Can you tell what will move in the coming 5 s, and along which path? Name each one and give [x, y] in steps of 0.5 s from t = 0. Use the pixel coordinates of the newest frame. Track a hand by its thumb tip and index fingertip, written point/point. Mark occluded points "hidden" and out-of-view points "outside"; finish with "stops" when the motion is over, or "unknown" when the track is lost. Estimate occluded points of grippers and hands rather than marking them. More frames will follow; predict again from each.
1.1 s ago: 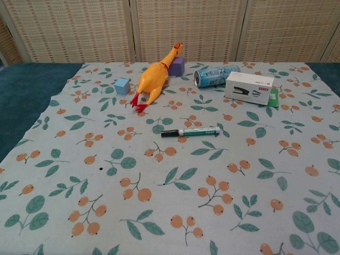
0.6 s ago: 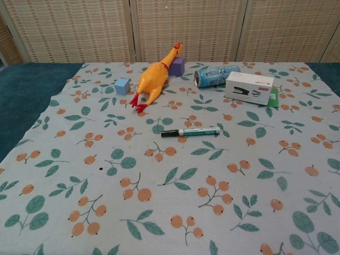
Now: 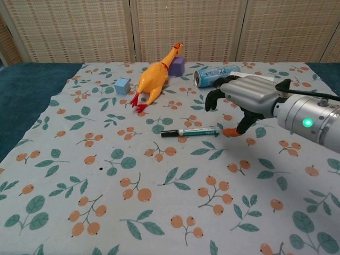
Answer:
green and white marker: [198, 132] [198, 132] [197, 133] [197, 135] [195, 136] [178, 112] [158, 96] [143, 92] [142, 94] [146, 89] [147, 91]
black marker cap: [170, 133] [170, 133] [169, 134] [170, 139] [167, 137] [146, 113] [125, 97] [110, 93] [110, 95] [115, 88] [116, 90]
left robot hand: outside outside outside outside outside outside [12, 92]/[28, 71] [49, 98]/[61, 79] [62, 99]/[72, 82] [87, 99]/[92, 84] [104, 95]/[108, 80]
right robot hand: [224, 132]/[207, 109] [210, 138]/[197, 122] [204, 138]/[196, 127] [203, 139]/[197, 131] [201, 141]/[196, 131] [184, 118]/[178, 107] [166, 101]/[160, 90] [151, 99]/[147, 88] [149, 100]/[145, 89] [152, 95]/[149, 84] [152, 98]/[149, 87]

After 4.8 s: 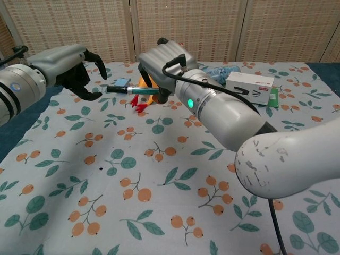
green and white marker: [148, 91] [145, 92] [141, 95] [140, 96] [139, 96] [138, 96] [137, 95] [140, 96] [162, 109] [176, 129] [177, 130]
black marker cap: [117, 90] [114, 90] [110, 93] [109, 93] [108, 93] [108, 91] [105, 91] [103, 88] [78, 112] [81, 133] [94, 130]
left robot hand: [100, 94]/[105, 78] [110, 96]/[113, 84] [115, 96]/[115, 87] [112, 97]/[113, 88] [111, 97]/[112, 89] [110, 96]/[112, 87] [108, 96]/[109, 87] [105, 92]/[106, 84] [80, 116]/[82, 108] [80, 137]/[83, 125] [80, 138]/[91, 104]
right robot hand: [154, 97]/[150, 87] [150, 99]/[148, 88] [147, 101]/[143, 91] [146, 102]/[143, 91] [146, 102]/[143, 92] [145, 104]/[142, 93] [145, 102]/[143, 91] [149, 103]/[147, 92] [172, 115]/[167, 105] [187, 133]/[179, 120] [189, 130]/[169, 103]

